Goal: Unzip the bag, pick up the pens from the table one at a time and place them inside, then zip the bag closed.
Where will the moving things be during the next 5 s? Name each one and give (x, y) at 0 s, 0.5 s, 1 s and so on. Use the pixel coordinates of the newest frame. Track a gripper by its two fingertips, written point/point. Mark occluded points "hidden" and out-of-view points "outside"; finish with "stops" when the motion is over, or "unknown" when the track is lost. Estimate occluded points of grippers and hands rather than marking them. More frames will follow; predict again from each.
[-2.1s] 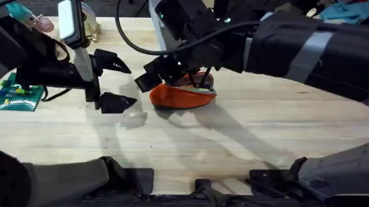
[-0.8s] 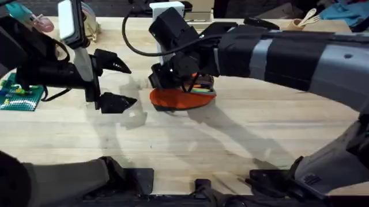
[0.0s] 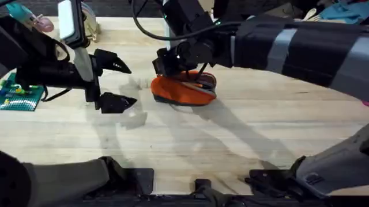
robot's left gripper: (131, 72)/(137, 97) (138, 73)/(144, 96) (154, 71)/(157, 93) (160, 76)/(162, 84) (162, 79)/(162, 79) stops
robot's right gripper: (161, 67)/(161, 67) (160, 66)/(160, 66) (160, 66)/(160, 66) (160, 66)/(160, 66) (170, 67)/(171, 67) (201, 56)/(201, 56) (211, 56)/(211, 56) (187, 52)/(214, 43) (181, 66)/(207, 51) (176, 79)/(197, 58) (167, 79)/(186, 60)

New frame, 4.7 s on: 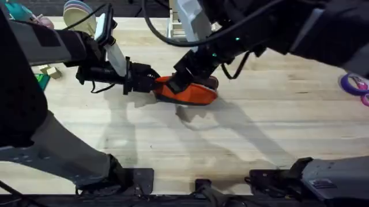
robot's left gripper: (163, 80)/(163, 80) (163, 80)/(163, 80) (163, 80)/(163, 80) (163, 80)/(163, 80) (163, 81)/(163, 81) (163, 81)/(163, 81) (163, 80)/(163, 80) (163, 80)/(163, 80) (164, 80)/(164, 80) (163, 80)/(163, 80) (161, 71)/(164, 89)
robot's right gripper: (172, 81)/(192, 62) (167, 81)/(186, 63) (167, 81)/(184, 65) (170, 80)/(181, 69) (175, 74)/(175, 74) (176, 73)/(176, 73) (197, 69)/(197, 69) (223, 67)/(223, 67) (229, 78)/(229, 78) (229, 67)/(252, 59) (232, 67)/(256, 59)

